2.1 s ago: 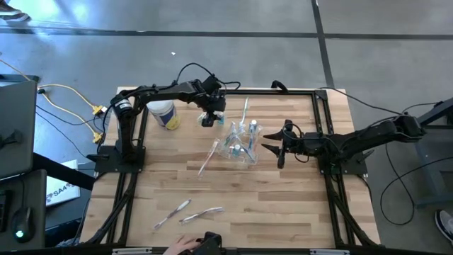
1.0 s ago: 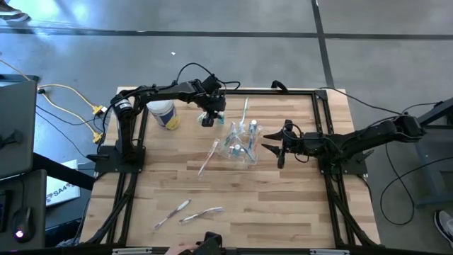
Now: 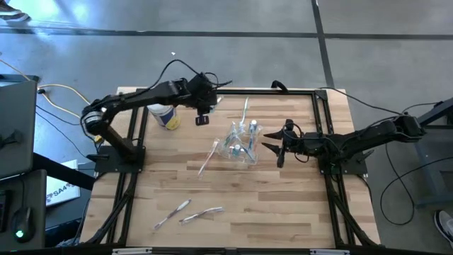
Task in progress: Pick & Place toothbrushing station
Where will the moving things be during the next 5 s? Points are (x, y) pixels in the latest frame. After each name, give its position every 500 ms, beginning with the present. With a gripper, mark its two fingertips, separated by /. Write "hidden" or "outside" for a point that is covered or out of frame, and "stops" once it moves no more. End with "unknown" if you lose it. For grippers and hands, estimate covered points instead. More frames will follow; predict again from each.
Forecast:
small teal and white tube: (211, 108) (214, 135) (222, 150) (231, 149) (234, 151) (236, 152) (237, 148) (237, 148) (236, 150) stops
robot's left gripper: (211, 103)/(211, 108) (207, 134)/(207, 138) (227, 147)/(228, 152) (236, 151)/(237, 156) (237, 153)/(237, 157) (240, 152)/(239, 156) (239, 141)/(239, 146) (239, 146)/(239, 150) (234, 148)/(235, 152) stops

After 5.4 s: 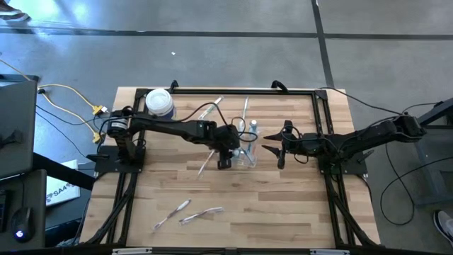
robot's left gripper: (233, 149)/(233, 155) (232, 148)/(233, 154) (231, 147)/(232, 153) (229, 146)/(230, 152) (213, 153)/(212, 160) (197, 168)/(196, 174) (199, 165)/(199, 171) (206, 161)/(208, 167) (204, 155)/(207, 160) (202, 159)/(206, 163) (203, 161)/(207, 165)

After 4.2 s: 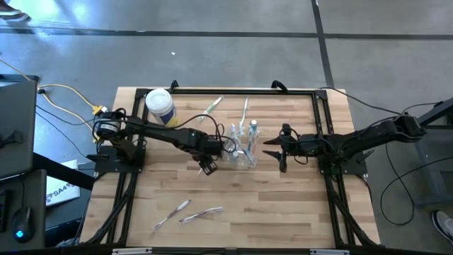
pink wrapped toothbrush: (209, 157) (209, 157) (209, 157) (209, 157) (209, 157) (206, 157) (202, 156) (206, 155) (210, 155) (231, 164) (250, 152)
robot's left gripper: (202, 156)/(206, 161) (203, 161)/(207, 165) (203, 163)/(207, 167) (202, 160)/(206, 164) (202, 164)/(206, 168) (197, 164)/(198, 165) (189, 161)/(190, 161) (189, 153)/(190, 153) (206, 148)/(206, 149) (234, 165)/(233, 166) (251, 153)/(251, 154)
robot's right gripper: (262, 151)/(263, 143) (262, 151)/(263, 144) (262, 151)/(263, 144) (262, 151)/(263, 144) (262, 151)/(263, 144) (262, 152)/(263, 144) (262, 151)/(263, 144) (261, 151)/(262, 144) (264, 152)/(263, 144) (268, 157)/(265, 142) (268, 159)/(266, 141)

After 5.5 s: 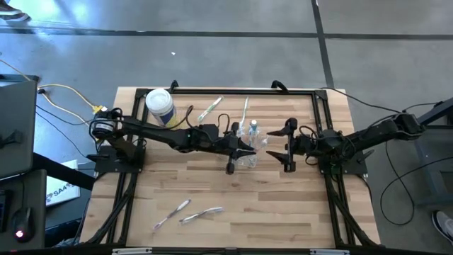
pink wrapped toothbrush: (255, 150) (259, 150) (263, 150) (266, 149) (267, 147) (268, 145) (268, 142) (269, 140) (264, 138) (258, 142) (253, 146)
robot's left gripper: (256, 151)/(256, 152) (264, 153)/(264, 153) (266, 151)/(266, 151) (265, 151)/(265, 152) (265, 148)/(264, 157) (251, 135)/(252, 148) (235, 132)/(235, 145) (219, 133)/(220, 146) (200, 129)/(201, 142) (203, 140)/(202, 152) (204, 144)/(202, 156)
robot's right gripper: (266, 151)/(267, 134) (266, 153)/(266, 137) (266, 155)/(266, 144) (266, 150)/(266, 149) (266, 148)/(266, 147) (266, 144)/(266, 143) (267, 140)/(267, 139) (268, 137)/(268, 136) (261, 135)/(262, 134) (247, 140)/(247, 139) (245, 144)/(245, 143)

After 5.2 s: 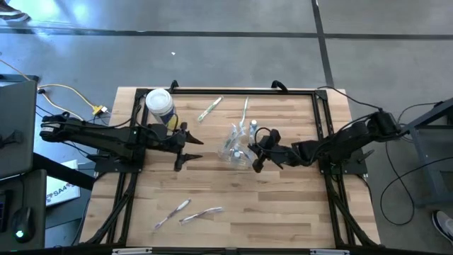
robot's right gripper: (248, 146)/(248, 145) (250, 151)/(250, 150) (249, 156)/(251, 150) (253, 155)/(255, 147) (263, 153)/(263, 145) (269, 118)/(275, 108) (260, 104)/(266, 96) (254, 110)/(260, 102) (251, 120)/(257, 112) (251, 122)/(256, 114) (251, 125)/(257, 117)

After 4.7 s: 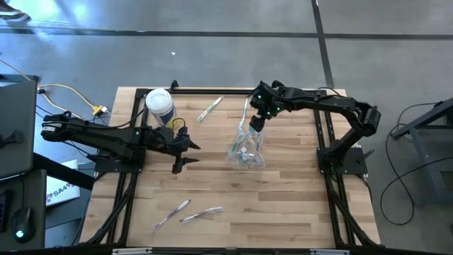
robot's right gripper: (251, 123)/(257, 114) (250, 126)/(256, 118) (250, 126)/(257, 118) (249, 114)/(258, 110) (250, 117)/(260, 114) (250, 121)/(259, 116) (249, 125)/(258, 120) (249, 126)/(257, 121) (249, 126)/(257, 120) (250, 127)/(254, 124) (251, 126)/(254, 123)

